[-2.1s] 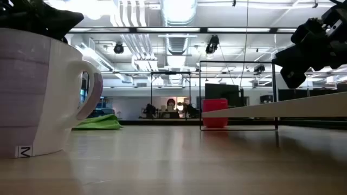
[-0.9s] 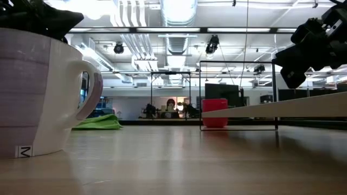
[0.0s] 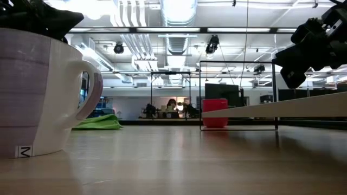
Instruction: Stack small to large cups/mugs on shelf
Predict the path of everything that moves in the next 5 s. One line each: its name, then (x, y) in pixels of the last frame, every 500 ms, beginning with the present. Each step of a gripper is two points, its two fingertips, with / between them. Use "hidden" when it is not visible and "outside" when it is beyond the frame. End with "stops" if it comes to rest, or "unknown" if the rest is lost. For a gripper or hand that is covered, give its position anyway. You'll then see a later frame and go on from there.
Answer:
robot's left gripper: (82, 18)/(82, 18) (82, 18)/(82, 18) (82, 18)/(82, 18) (82, 18)/(82, 18) (82, 18)/(82, 18) (83, 20)/(83, 20) (85, 24)/(85, 24) (87, 21)/(87, 21) (81, 2)/(81, 2) outside outside
robot's right gripper: (275, 57)/(273, 61) (275, 57)/(273, 61) (275, 57)/(273, 61) (275, 57)/(273, 61) (275, 57)/(273, 61) (275, 57)/(272, 61) (275, 57)/(272, 61) (275, 57)/(272, 61) (275, 59)/(272, 61) outside outside

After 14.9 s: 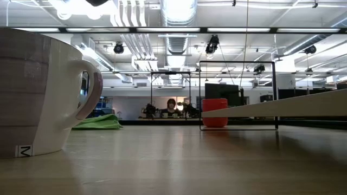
large purple and white mug: (35, 92) (35, 92) (35, 92) (35, 92) (35, 92) (36, 91) (77, 63) (138, 25) (184, 9) (226, 16) (252, 33)
robot's left gripper: outside (80, 36)/(67, 24) (78, 41)/(63, 30) (86, 53)/(71, 43) (82, 68)/(68, 59) (80, 82)/(70, 77) (105, 58)/(104, 58) (156, 11)/(155, 11) outside (220, 11)/(220, 10) (243, 28)/(243, 27)

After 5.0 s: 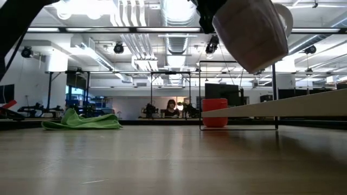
large purple and white mug: (252, 33) (262, 51) (269, 53) (271, 53) (272, 56) (275, 59) (277, 63) (282, 64) stops
robot's left gripper: (243, 28)/(243, 27) (253, 45)/(253, 44) (260, 46)/(260, 46) (258, 48)/(258, 48) (255, 59)/(255, 59) (255, 59)/(255, 59) (263, 52)/(264, 51) (270, 47)/(271, 46) (270, 37)/(271, 35) (225, 4)/(226, 3) (195, 29)/(196, 28)
robot's right gripper: outside (298, 14)/(299, 16) (298, 18)/(299, 19) (296, 14)/(297, 16) (289, 15)/(291, 18) (287, 14)/(288, 17) (286, 19)/(287, 21) (286, 19)/(287, 21) (285, 19)/(287, 21) (283, 15)/(284, 18) (279, 13)/(279, 16)

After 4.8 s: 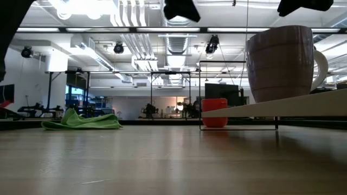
robot's left gripper: (198, 20)/(198, 19) (204, 38)/(205, 37) (207, 64)/(207, 63) (202, 33)/(202, 32) (198, 21)/(198, 19) (198, 21)/(198, 19) (198, 21)/(198, 19) (198, 21)/(198, 19) (197, 21)/(198, 20) (196, 22)/(197, 21) (195, 24)/(196, 22)
robot's right gripper: (279, 14)/(280, 16) (269, 12)/(270, 14) (265, 17)/(267, 19) (265, 27)/(266, 28) (241, 51)/(243, 52) (228, 78)/(230, 79) (223, 86)/(225, 86) (226, 94)/(228, 95) (225, 99)/(227, 99) (223, 98)/(225, 99) (222, 100)/(224, 101)

